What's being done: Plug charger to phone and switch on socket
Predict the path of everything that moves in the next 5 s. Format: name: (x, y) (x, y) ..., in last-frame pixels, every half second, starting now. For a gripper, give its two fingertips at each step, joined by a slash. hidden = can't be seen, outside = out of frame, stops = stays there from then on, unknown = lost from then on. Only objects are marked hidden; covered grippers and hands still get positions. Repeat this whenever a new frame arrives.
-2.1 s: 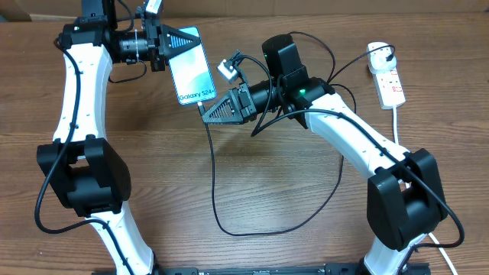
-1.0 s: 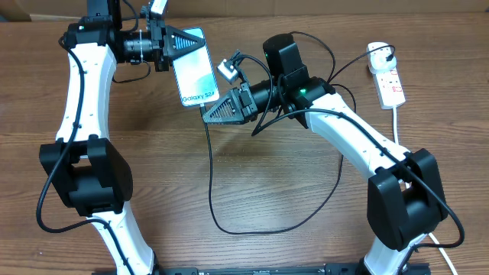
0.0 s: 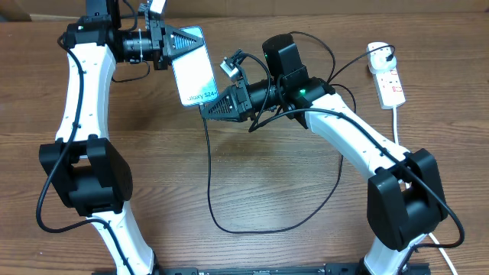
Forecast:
Galaxy smartphone: (193, 66) (194, 68) (194, 70) (190, 95) (193, 112) (195, 124) (196, 126) (196, 127) (199, 127) (206, 127) (206, 127)
robot's left gripper: (202, 44)/(202, 43) (203, 45)/(203, 45) (202, 50)/(202, 49) (195, 75)/(196, 75) (202, 100)/(202, 100) (204, 110)/(204, 110) (202, 110)/(205, 110) (199, 113)/(205, 111) (196, 115)/(206, 112) (190, 115)/(202, 112) (172, 109)/(186, 105)
robot's right gripper: (205, 113)/(205, 113) (205, 108)/(207, 110) (207, 101)/(213, 106) (231, 99)/(242, 107) (242, 113)/(260, 119) (245, 114)/(265, 120) (245, 115)/(266, 120) (245, 115)/(266, 120) (245, 115)/(267, 121) (245, 116)/(267, 121) (244, 117)/(270, 123)

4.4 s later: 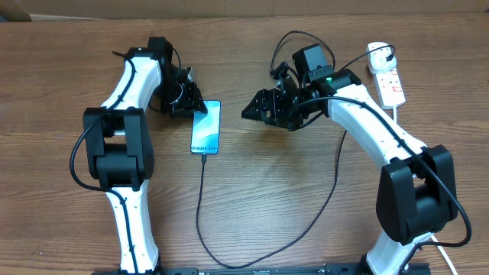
robot's left gripper: (192, 115)/(203, 112) (177, 118)/(191, 115) (137, 58)/(160, 54) (99, 64)/(150, 56) stops
robot's right gripper: (246, 116)/(267, 121) (244, 116)/(268, 122) (263, 106)/(295, 109) (377, 87)/(415, 108) (429, 77)/(459, 107) (417, 70)/(442, 97) (413, 71)/(438, 95) (405, 75)/(431, 96) (398, 75)/(424, 93) stops

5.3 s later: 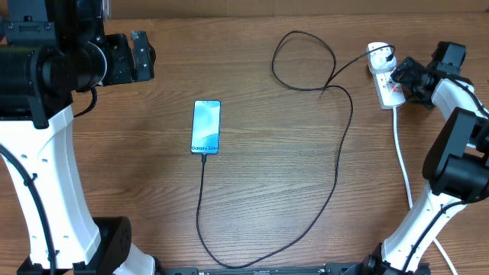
robot's right gripper: (398, 71)/(423, 91) (397, 72)/(422, 92) (396, 72)/(421, 92) (395, 72)/(420, 92) (394, 74)/(418, 95) (390, 78)/(414, 99) (409, 73)/(438, 99) (408, 122)/(448, 149) (401, 169)/(447, 191) (372, 146)/(421, 141) (353, 149)/(394, 146)

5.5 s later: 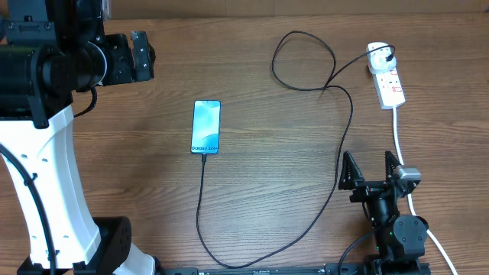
robot's left gripper: (99, 64)/(150, 56) (99, 64)/(150, 56) (99, 64)/(150, 56) (109, 62)/(159, 62) (129, 124)/(174, 130) (134, 147)/(178, 155) (139, 155)/(181, 164) stops

